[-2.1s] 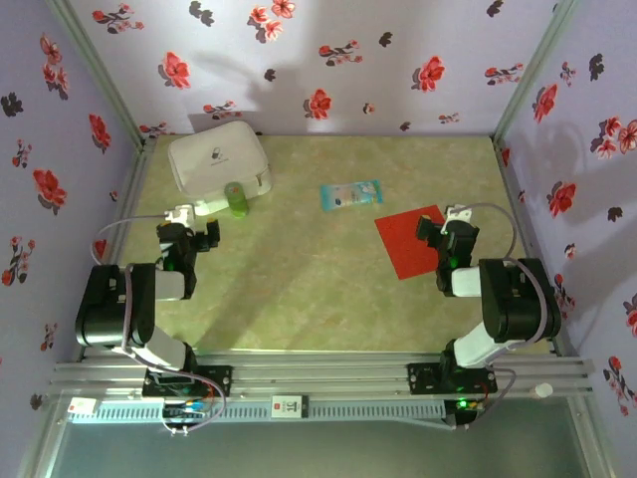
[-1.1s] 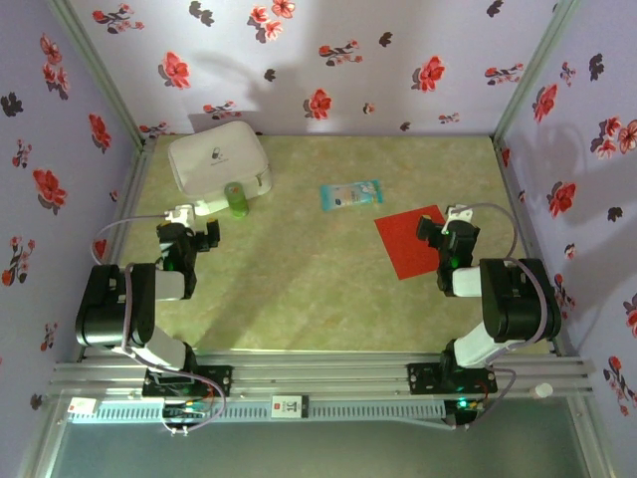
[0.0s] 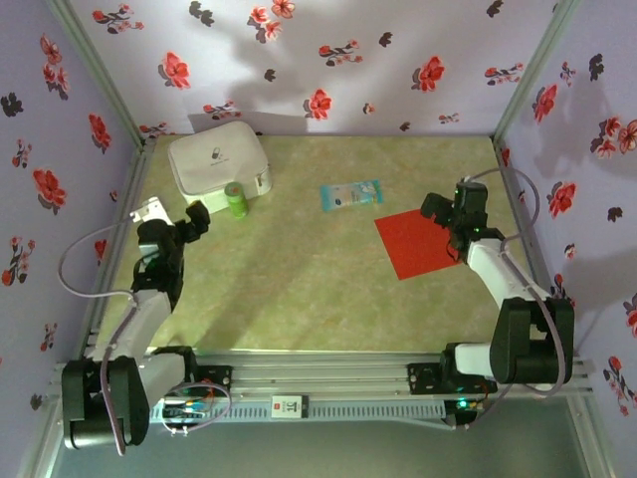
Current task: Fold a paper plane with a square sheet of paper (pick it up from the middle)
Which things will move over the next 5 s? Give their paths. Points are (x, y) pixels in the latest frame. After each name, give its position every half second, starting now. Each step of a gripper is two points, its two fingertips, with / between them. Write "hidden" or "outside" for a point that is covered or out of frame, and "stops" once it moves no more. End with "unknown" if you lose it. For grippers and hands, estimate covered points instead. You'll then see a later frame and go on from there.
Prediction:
red square paper sheet: (418, 242) (418, 242) (411, 244) (403, 246) (361, 262) (334, 278) (334, 277) (331, 274) (311, 272) stops
robot's left gripper: (164, 217)/(195, 203) (199, 239)/(222, 225) (261, 245)/(287, 242) (236, 248)/(264, 245) (236, 254)/(264, 251) (241, 250)/(267, 246) (245, 251)/(271, 247) (242, 249)/(267, 245) (242, 250)/(266, 245) (269, 246)/(294, 246) (301, 254)/(323, 257)
robot's right gripper: (434, 203)/(466, 217) (413, 231)/(441, 247) (410, 226)/(435, 241) (404, 235)/(426, 250) (349, 255)/(369, 272) (339, 237)/(363, 251) (330, 258)/(355, 262) (332, 257)/(354, 267) (317, 253)/(335, 270) (348, 244)/(368, 263) (375, 255)/(401, 272)

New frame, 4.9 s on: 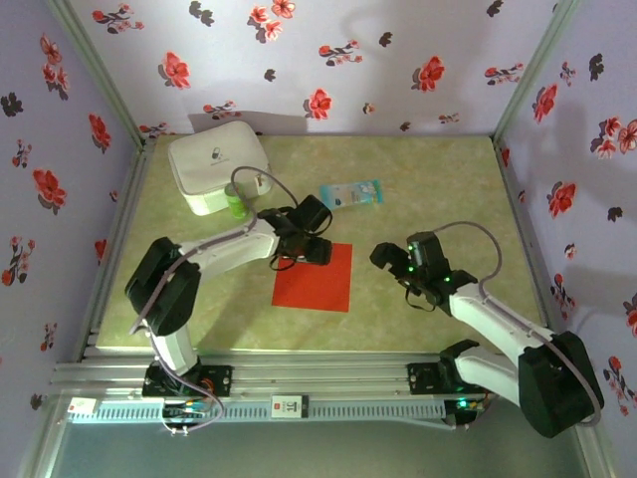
red square paper sheet: (313, 275) (313, 275) (313, 275) (313, 275) (313, 275) (313, 274) (314, 273) (318, 270) (321, 267) stops
robot's left gripper: (301, 253)/(323, 255) (300, 262)/(326, 264) (300, 270)/(327, 272) (299, 272)/(326, 273) (299, 273)/(326, 274) (300, 272)/(325, 274) (305, 269)/(322, 270) (314, 267)/(324, 268) (319, 262)/(326, 262) (332, 253)/(339, 249) (326, 263)/(333, 259)
robot's right gripper: (377, 255)/(402, 273) (372, 257)/(398, 271) (370, 258)/(397, 272) (367, 260)/(392, 275) (369, 255)/(394, 270) (371, 255)/(397, 271) (375, 254)/(402, 271) (376, 256)/(403, 273) (380, 253)/(407, 271) (382, 246)/(408, 264) (364, 243)/(387, 260)

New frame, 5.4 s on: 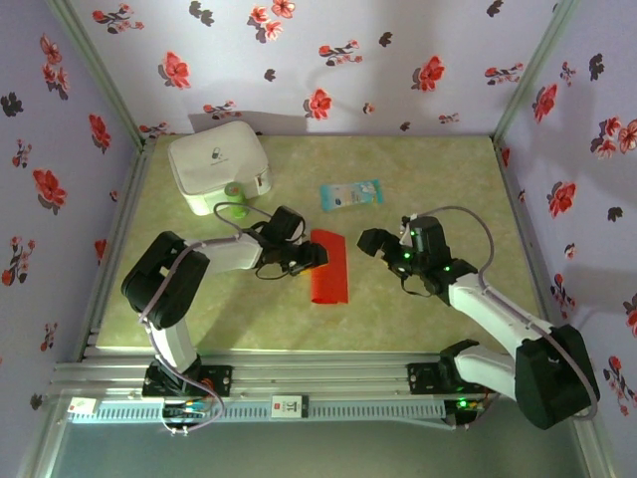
robot's left gripper: (313, 267)/(326, 262) (306, 268)/(320, 263) (301, 266)/(315, 262) (298, 265)/(312, 262) stops
robot's right gripper: (361, 241)/(382, 257) (359, 242)/(380, 258) (357, 242)/(376, 258) (356, 243)/(375, 259) (356, 243)/(375, 260) (356, 245)/(375, 262) (356, 246)/(375, 262) (356, 246)/(376, 262) (356, 247)/(376, 264) (357, 248)/(375, 263) (347, 261)/(347, 261)

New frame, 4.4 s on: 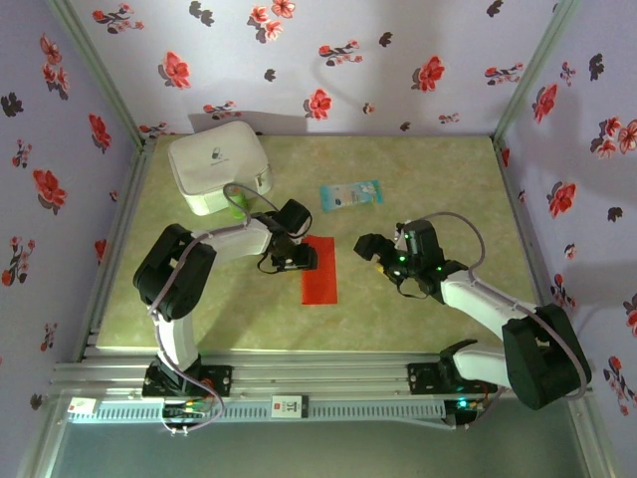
robot's left gripper: (296, 268)/(312, 267) (296, 268)/(312, 267) (296, 268)/(312, 267) (297, 268)/(312, 267) (297, 268)/(312, 267) (297, 267)/(314, 266) (308, 248)/(311, 247) (320, 257)/(320, 257) (313, 269)/(313, 269) (310, 265)/(310, 265) (316, 276)/(316, 276)
robot's right gripper: (356, 247)/(376, 264) (353, 260)/(354, 260) (337, 263)/(337, 263) (331, 265)/(331, 265) (325, 267)/(325, 267) (327, 267)/(327, 267) (331, 266)/(332, 266) stops

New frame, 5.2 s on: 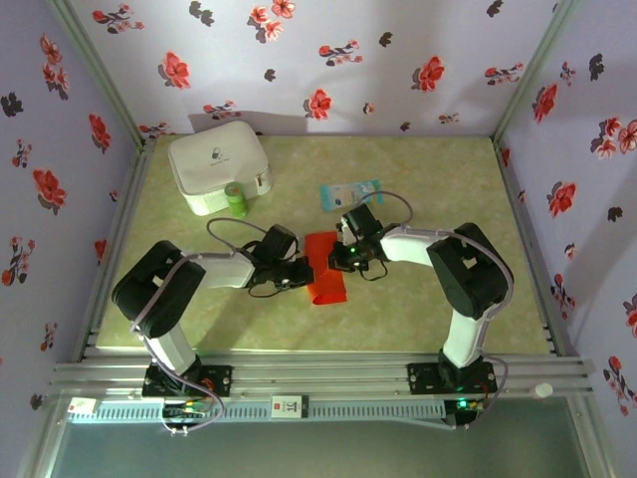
robot's left gripper: (313, 280)/(313, 280) (313, 277)/(313, 277) (315, 291)/(315, 291) (315, 291)/(316, 291) (320, 301)/(321, 301) (314, 309)/(316, 309) (321, 278)/(324, 277) (326, 304)/(327, 303) (325, 307)/(326, 307) (324, 252)/(325, 252) (320, 265)/(321, 265)

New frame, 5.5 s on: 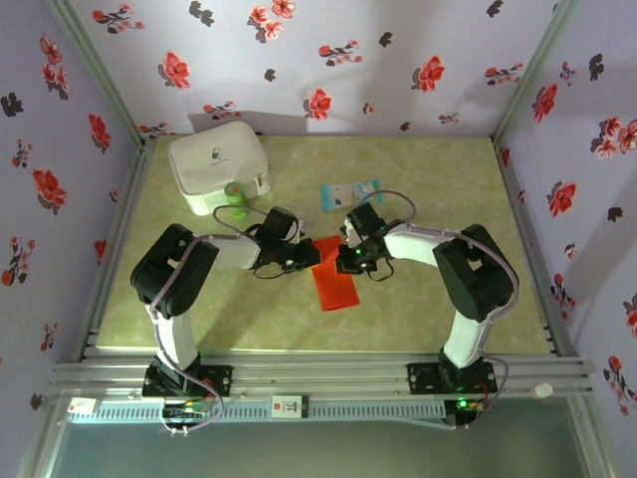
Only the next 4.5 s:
robot's left gripper: (320, 261)/(321, 261) (318, 256)/(319, 256) (313, 252)/(314, 251) (304, 243)/(306, 242) (322, 242)/(323, 242) (317, 247)/(318, 246) (306, 240)/(308, 239) (324, 253)/(326, 252) (324, 273)/(326, 272) (321, 276)/(324, 275)

